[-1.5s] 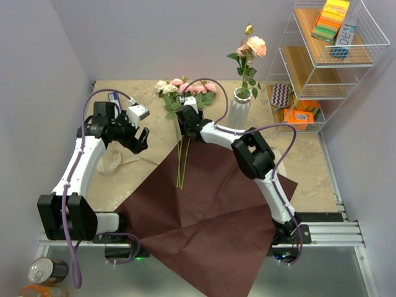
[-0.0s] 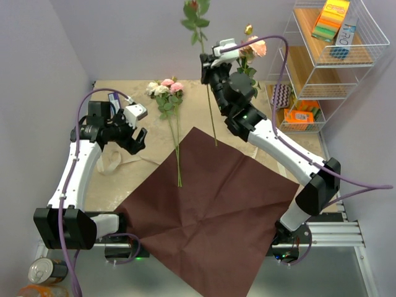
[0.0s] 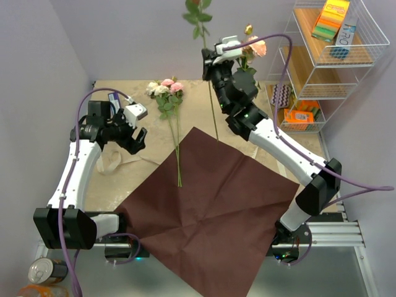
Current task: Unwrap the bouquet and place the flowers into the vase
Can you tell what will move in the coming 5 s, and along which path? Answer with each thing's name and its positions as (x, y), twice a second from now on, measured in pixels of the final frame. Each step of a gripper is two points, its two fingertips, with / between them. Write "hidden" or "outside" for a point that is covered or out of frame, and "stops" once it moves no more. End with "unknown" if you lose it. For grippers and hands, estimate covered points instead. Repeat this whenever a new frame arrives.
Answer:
pink rose stem with dark bud: (202, 28) (234, 25) (265, 21) (280, 20) (282, 22) (282, 38) (282, 56) stops
robot's left gripper: (132, 133)/(145, 146) (132, 128)/(145, 142) (134, 129)/(146, 143) (132, 128)/(144, 143) (131, 130)/(143, 145) (130, 130)/(142, 147) (130, 126)/(142, 143) (129, 123)/(143, 139) (129, 125)/(144, 139) (127, 129)/(142, 143) (128, 132)/(143, 146)
robot's right gripper: (205, 49)/(206, 49) (258, 8)/(258, 8) (269, 16)/(270, 16) (280, 20)/(281, 20) (280, 24)/(281, 25) (268, 39)/(277, 43) (231, 60)/(246, 62) (186, 85)/(202, 79) (170, 121)/(179, 115) (181, 124)/(192, 119) (178, 122)/(190, 118)

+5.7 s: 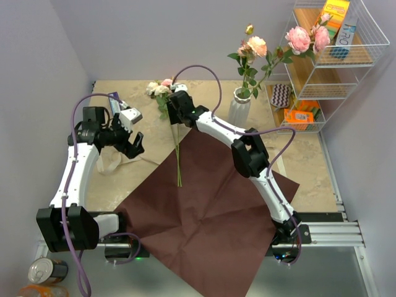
pink rose stem with yellow bud: (176, 114) (178, 114) (180, 112) (194, 74) (233, 28) (264, 16) (276, 18) (268, 30) (254, 46) (240, 50) (226, 53)
robot's left gripper: (130, 137)/(144, 150) (130, 135)/(144, 148) (130, 135)/(144, 148) (130, 133)/(144, 147) (130, 131)/(144, 145) (130, 130)/(144, 144) (130, 131)/(144, 145) (130, 133)/(143, 147) (129, 131)/(143, 146) (130, 129)/(143, 144) (126, 125)/(141, 138)
robot's right gripper: (174, 118)/(186, 115) (178, 126)/(185, 124) (182, 124)/(182, 124) (185, 76)/(185, 75) (220, 21)/(221, 21) (268, 8)/(269, 8) (274, 19)/(274, 19) (266, 34)/(266, 35) (239, 54)/(258, 57) (190, 86)/(209, 81) (164, 117)/(176, 108)

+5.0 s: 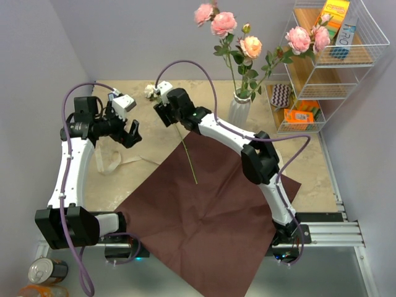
white rose stem: (170, 116) (170, 116) (170, 116) (170, 115) (175, 101) (212, 47) (256, 24) (263, 21) (258, 24) (266, 39) (274, 53)
robot's left gripper: (126, 125)/(141, 138) (127, 125)/(142, 138) (127, 126)/(142, 139) (129, 129)/(144, 142) (131, 128)/(145, 141) (133, 121)/(147, 136) (134, 123)/(147, 136) (133, 123)/(146, 138) (133, 126)/(146, 141) (133, 127)/(146, 142) (134, 123)/(146, 138)
robot's right gripper: (164, 117)/(176, 108) (169, 123)/(180, 116) (170, 127)/(179, 122) (173, 126)/(174, 125) (171, 108)/(172, 108) (203, 56)/(203, 56) (262, 22)/(263, 22) (267, 21)/(267, 21) (257, 27)/(257, 27) (253, 44)/(261, 46) (239, 57)/(262, 59)

